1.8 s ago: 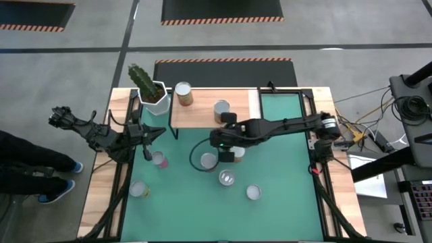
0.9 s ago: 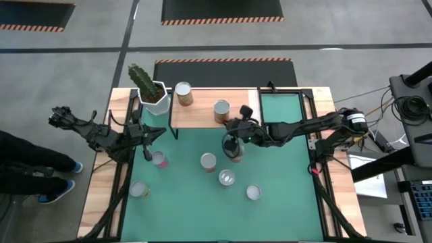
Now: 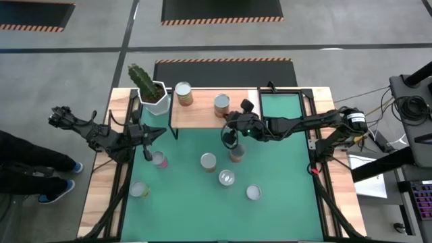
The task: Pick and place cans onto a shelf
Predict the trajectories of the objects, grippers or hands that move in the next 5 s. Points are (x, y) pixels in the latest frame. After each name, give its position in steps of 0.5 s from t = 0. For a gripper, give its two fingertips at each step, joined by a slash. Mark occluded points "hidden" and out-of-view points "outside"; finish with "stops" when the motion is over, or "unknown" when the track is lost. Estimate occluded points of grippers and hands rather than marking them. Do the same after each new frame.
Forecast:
orange-labelled tin can: (221, 106) (222, 104) (222, 102) (222, 99) (222, 96) stops
robot's right gripper: (223, 115)/(223, 115) (224, 112)/(224, 112) (224, 109)/(224, 109) (224, 108)/(224, 108) (226, 103)/(226, 103) (225, 101)/(225, 101) (223, 107)/(223, 107) (230, 138)/(230, 138) (233, 150)/(233, 146) (233, 158)/(235, 142) (237, 166)/(240, 149)

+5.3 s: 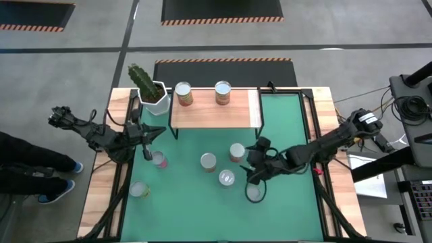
red and green labelled can: (237, 153) (237, 153) (237, 153) (237, 152) (237, 152) (236, 151) (236, 150) (237, 139) (240, 117) (245, 107) (245, 106)
robot's right gripper: (240, 165)/(245, 149) (241, 162)/(248, 148) (242, 162)/(249, 149) (237, 161)/(244, 148) (234, 159)/(242, 146) (235, 157)/(240, 148) (235, 157)/(240, 147) (233, 150)/(239, 139) (236, 118)/(247, 112) (239, 110)/(250, 106) (239, 109)/(251, 105)

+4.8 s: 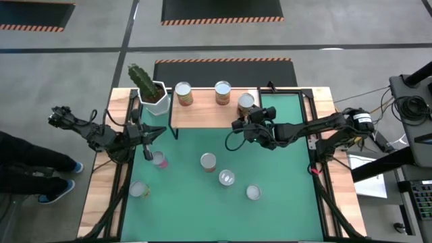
red and green labelled can: (245, 106) (245, 106) (245, 106) (244, 106) (244, 104) (244, 103) (244, 101) (246, 97) (247, 94) stops
robot's right gripper: (240, 109)/(251, 105) (239, 108)/(252, 104) (241, 111)/(254, 105) (240, 129)/(246, 123) (244, 116)/(244, 116) (246, 110)/(246, 110) (240, 110)/(241, 109) (239, 104)/(239, 104) (240, 100)/(240, 100) (233, 116)/(233, 115) (231, 156)/(231, 156)

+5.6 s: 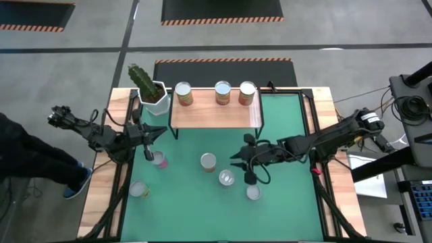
robot's right gripper: (230, 165)/(230, 160) (225, 177)/(224, 161) (228, 186)/(227, 170) (228, 186)/(227, 170) (228, 186)/(227, 170) (226, 186)/(226, 171) (223, 181)/(225, 166) (225, 185)/(226, 167) (228, 187)/(229, 170) stops

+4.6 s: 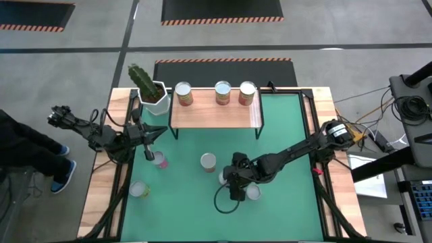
blue and yellow labelled can: (227, 179) (225, 178) (217, 172) (226, 172) (225, 170) (224, 168) (224, 167) (225, 166) (220, 155) (213, 137) (205, 119)
robot's left gripper: (167, 127)/(167, 127) (167, 128)/(167, 128) (171, 130)/(171, 130) (188, 148)/(188, 149) (201, 159)/(200, 174) (209, 157)/(207, 182) (215, 157)/(215, 180) (216, 159)/(215, 177) (210, 150)/(212, 169) (190, 123)/(196, 139) (192, 113)/(199, 129)
robot's right gripper: (226, 186)/(227, 172) (226, 182)/(226, 168) (225, 181)/(223, 165) (238, 178)/(236, 160) (237, 176)/(237, 157) (236, 177)/(236, 158) (236, 178)/(236, 160) (234, 175)/(235, 156) (233, 166)/(235, 145) (242, 151)/(246, 129) (247, 148)/(250, 128)

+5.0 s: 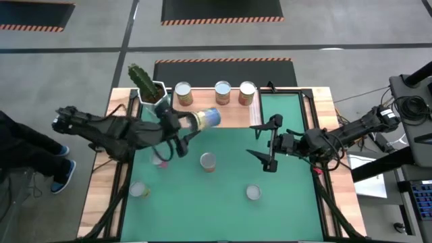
robot's left gripper: (192, 113)/(199, 129) (190, 107)/(198, 121) (192, 106)/(199, 118) (192, 104)/(198, 116) (192, 106)/(199, 118) (193, 106)/(199, 118) (194, 105)/(201, 117) (194, 106)/(201, 118) (193, 105)/(201, 118) (193, 103)/(200, 117) (190, 103)/(196, 118)

